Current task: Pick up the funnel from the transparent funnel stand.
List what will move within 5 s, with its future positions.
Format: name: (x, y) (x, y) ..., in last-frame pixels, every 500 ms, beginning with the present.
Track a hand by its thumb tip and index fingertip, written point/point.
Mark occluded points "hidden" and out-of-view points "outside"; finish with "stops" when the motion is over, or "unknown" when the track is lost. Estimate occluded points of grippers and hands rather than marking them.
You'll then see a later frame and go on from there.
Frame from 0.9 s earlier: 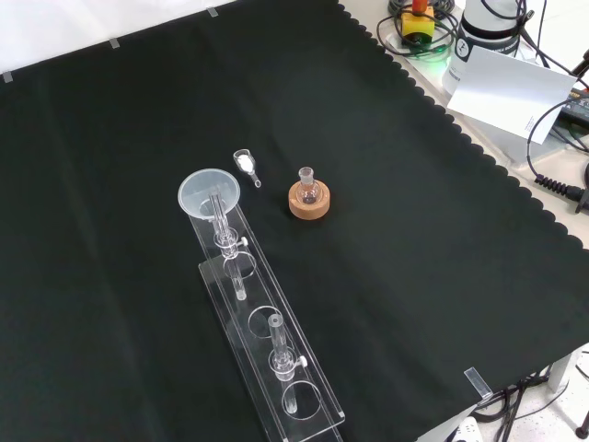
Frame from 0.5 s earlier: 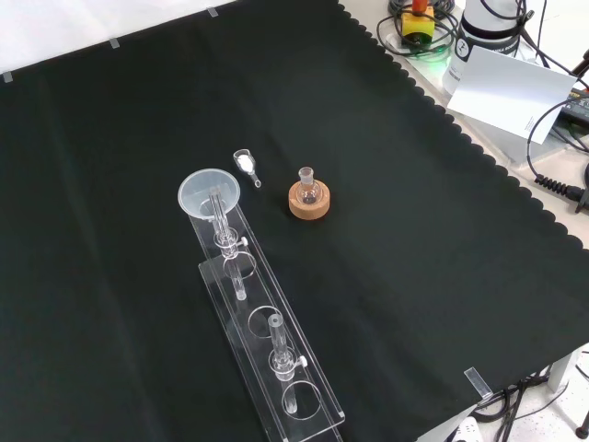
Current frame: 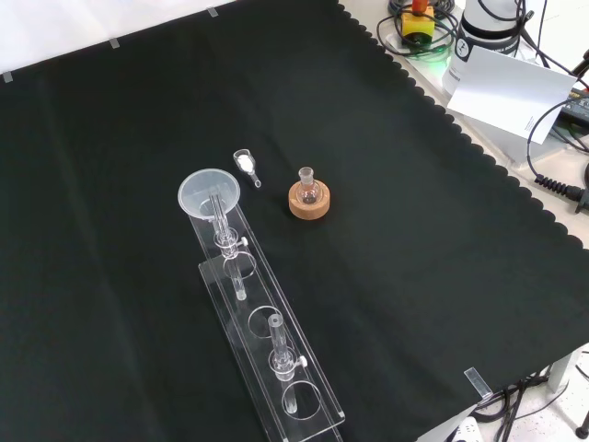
white five-fingered robot hand: outside outside outside outside (248, 69)/(161, 63) (255, 115)/(168, 119) (264, 146)/(173, 156) (269, 164)/(174, 176) (270, 178)/(175, 193) (271, 188)/(175, 203) (271, 196)/(174, 213)

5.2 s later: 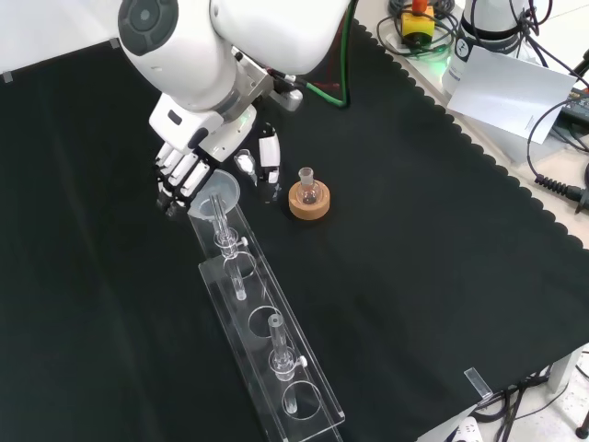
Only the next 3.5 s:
translucent plastic funnel: (211, 201) (211, 201) (211, 201) (211, 201) (210, 201) (212, 198) (218, 184) (217, 160)
white five-fingered robot hand: (271, 200)/(174, 216) (266, 200)/(169, 216) (263, 204)/(167, 219) (258, 205)/(163, 220) (253, 204)/(159, 220) (254, 200)/(163, 213) (259, 187)/(170, 196) (259, 164)/(166, 169)

